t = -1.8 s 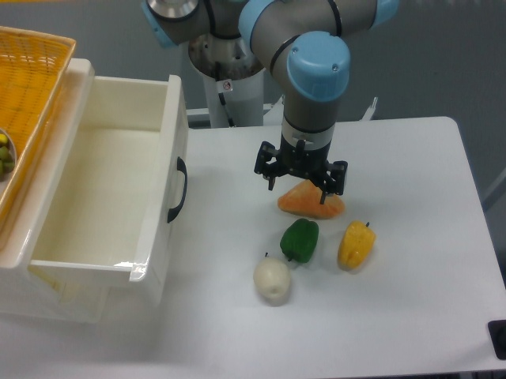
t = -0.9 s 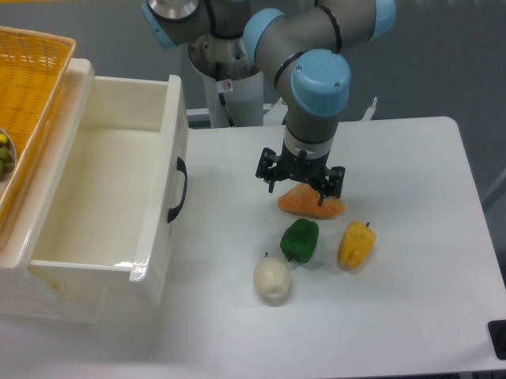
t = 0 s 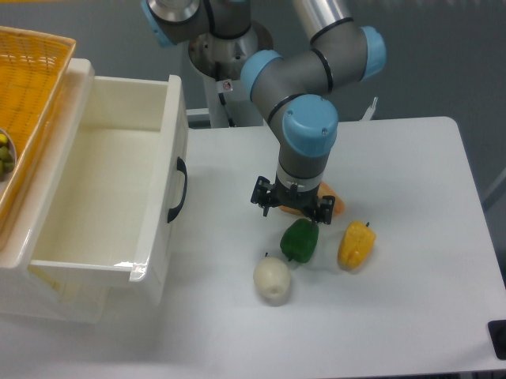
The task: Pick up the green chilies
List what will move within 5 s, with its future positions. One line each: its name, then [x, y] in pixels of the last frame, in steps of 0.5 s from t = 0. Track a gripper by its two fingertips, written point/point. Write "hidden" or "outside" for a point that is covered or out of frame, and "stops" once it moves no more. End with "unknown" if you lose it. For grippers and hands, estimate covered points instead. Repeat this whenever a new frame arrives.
green bell pepper: [300, 240] [300, 240] [300, 240] [300, 240] [300, 240] [300, 240] [301, 241] [306, 242] [307, 220] [306, 196] [286, 181]
gripper: [303, 226]/[261, 213] [309, 237]/[270, 220] [314, 245]/[277, 225] [317, 249]/[280, 229] [314, 247]/[278, 228] [313, 250]/[277, 230] [306, 248]/[283, 236] [306, 247]/[295, 241] [313, 225]/[301, 219] [306, 198]/[293, 192] [286, 181]/[272, 177]

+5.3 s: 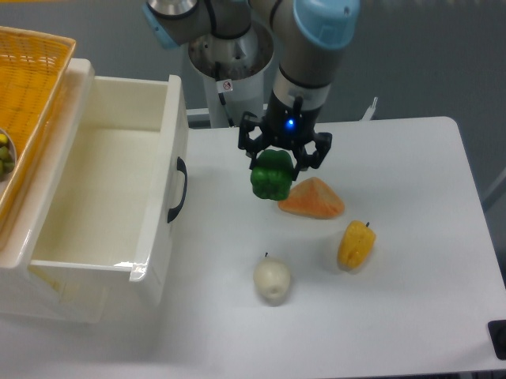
green bell pepper: [272, 174] [244, 163] [212, 146] [183, 132] [160, 129] [146, 130] [137, 135] [134, 140] [130, 144] [126, 148] [125, 148]
gripper: [270, 177]/[256, 172] [243, 161]/[227, 157] [207, 141]/[191, 136] [179, 129]/[163, 124] [159, 128]/[144, 123] [147, 131]/[127, 122] [142, 135]/[120, 126] [140, 142]/[118, 133] [136, 145]/[113, 135] [132, 150]/[109, 139] [133, 150]/[107, 138]

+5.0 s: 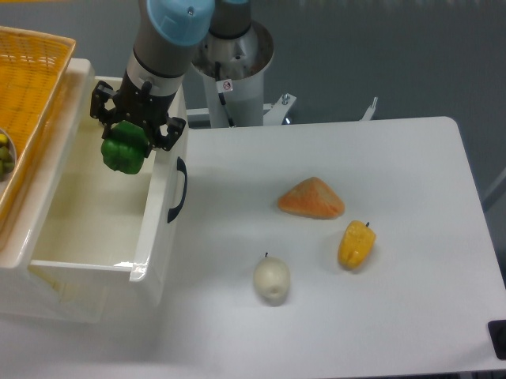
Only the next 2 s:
green bell pepper: [125, 148] [122, 161] [125, 219] [125, 243] [124, 248]
gripper: [133, 150]/[107, 138] [140, 153]/[96, 132] [141, 150]/[95, 128] [174, 142]/[122, 120] [263, 147]/[209, 133]

